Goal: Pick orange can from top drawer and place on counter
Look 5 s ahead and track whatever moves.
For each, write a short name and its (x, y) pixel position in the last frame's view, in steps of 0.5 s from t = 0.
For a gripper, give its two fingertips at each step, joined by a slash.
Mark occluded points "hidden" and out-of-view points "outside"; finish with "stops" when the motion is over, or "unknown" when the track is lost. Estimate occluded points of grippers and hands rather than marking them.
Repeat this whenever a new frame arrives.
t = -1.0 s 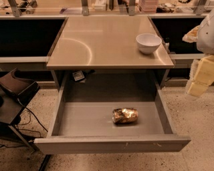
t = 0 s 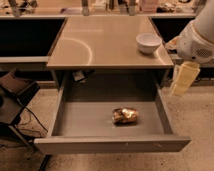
robot gripper: (174, 96)/(166, 46) (166, 99)/(159, 52) (160, 102)/(152, 58) (160, 111)/(154, 71) (160, 120)/(155, 83) (153, 120)/(148, 85) (148, 119)/(141, 84) (142, 124)/(135, 92) (133, 131)/(126, 101) (132, 132)/(126, 102) (130, 127)/(125, 104)

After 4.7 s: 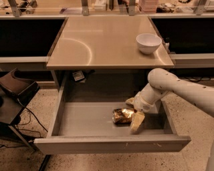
orange can: (125, 116) (124, 114) (125, 113) (128, 112) (134, 101) (134, 82) (127, 63) (119, 51) (118, 52) stops
robot gripper: (132, 132)/(126, 102) (129, 124)/(125, 105) (129, 121)/(126, 105) (132, 120)/(129, 104) (140, 111)/(137, 94) (139, 92)/(138, 75) (131, 73)/(131, 57) (122, 61)/(125, 45) (120, 62)/(124, 46) stops

